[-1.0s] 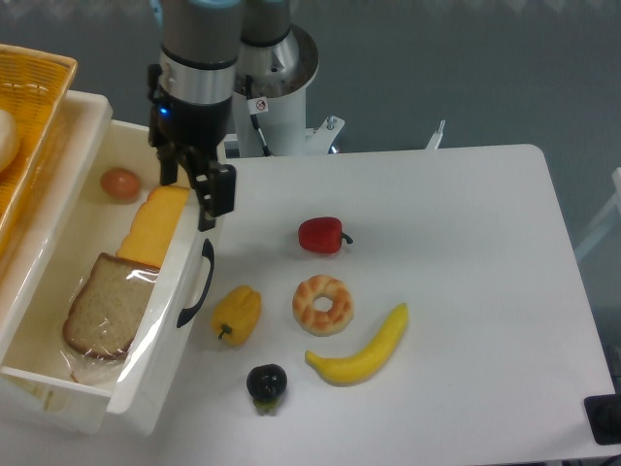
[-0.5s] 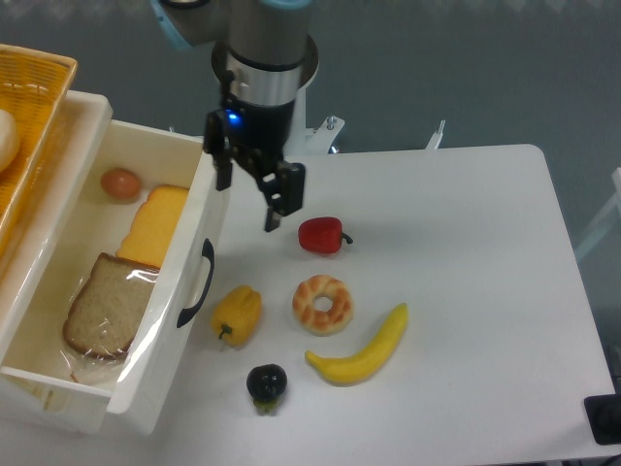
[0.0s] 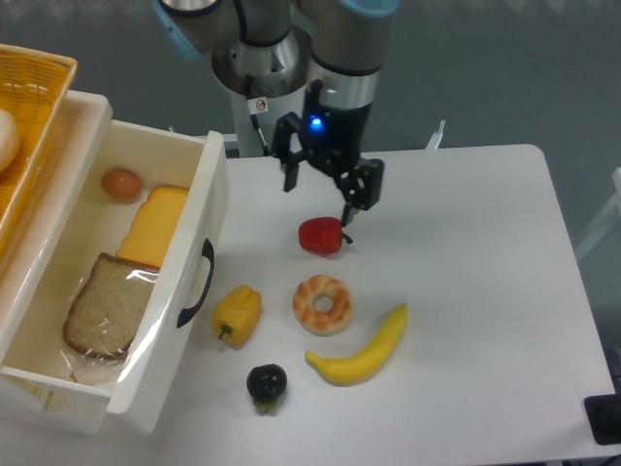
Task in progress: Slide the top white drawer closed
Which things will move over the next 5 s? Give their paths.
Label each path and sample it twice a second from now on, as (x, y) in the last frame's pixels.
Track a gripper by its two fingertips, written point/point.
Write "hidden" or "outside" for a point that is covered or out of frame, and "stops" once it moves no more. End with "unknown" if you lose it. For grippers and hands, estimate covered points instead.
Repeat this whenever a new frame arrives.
white drawer with black handle: (126, 272) (126, 272) (126, 272) (126, 272) (126, 272) (126, 272) (126, 272) (126, 272) (125, 271) (120, 270) (107, 267)
brown egg: (120, 183) (120, 183) (120, 183) (120, 183) (120, 183) (120, 183) (120, 183) (120, 183) (120, 183) (117, 182) (105, 180)
orange cheese slice: (154, 227) (154, 227) (154, 227) (154, 227) (154, 227) (154, 227) (154, 227) (154, 227) (154, 227) (149, 226) (136, 224)
wrapped bread slice: (110, 307) (110, 307) (110, 307) (110, 307) (110, 307) (110, 307) (110, 307) (110, 307) (108, 306) (103, 305) (90, 302)
gripper: (340, 224)/(289, 191) (378, 230)/(320, 206) (401, 253)/(343, 233) (395, 275)/(336, 269) (360, 309)/(303, 299) (336, 324)/(281, 311) (307, 333)/(253, 316) (287, 334)/(234, 315) (274, 334)/(221, 314) (272, 332)/(218, 311) (256, 332)/(202, 309)

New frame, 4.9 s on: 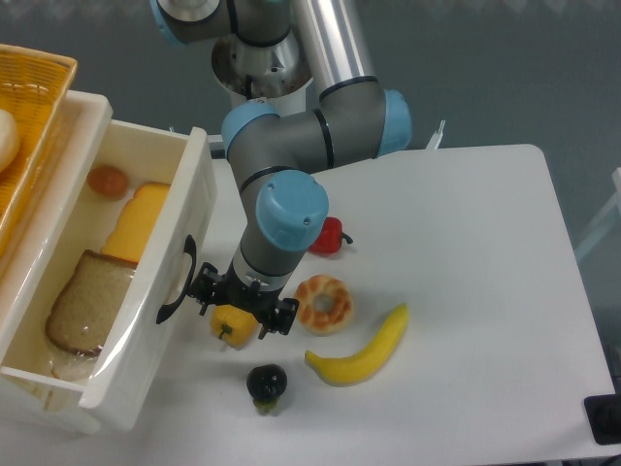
white drawer with black handle: (110, 267) (90, 263) (69, 258) (57, 255) (49, 253) (45, 252) stops
brown egg: (107, 181) (89, 177) hidden hidden hidden hidden hidden hidden hidden hidden hidden
orange cheese slice: (139, 224) (118, 219) (96, 215) (84, 212) hidden hidden hidden hidden hidden hidden hidden
wrapped bread slice: (92, 303) (72, 298) (49, 293) (38, 290) hidden hidden hidden hidden hidden hidden hidden
gripper: (259, 332)/(205, 309) (236, 331)/(183, 307) (211, 331)/(159, 303) (201, 331)/(150, 301) (190, 327)/(141, 296) (186, 324)/(137, 293) (186, 323)/(137, 292) (183, 321)/(134, 290) (195, 323)/(146, 292) (255, 333)/(204, 299) (346, 320)/(299, 280)

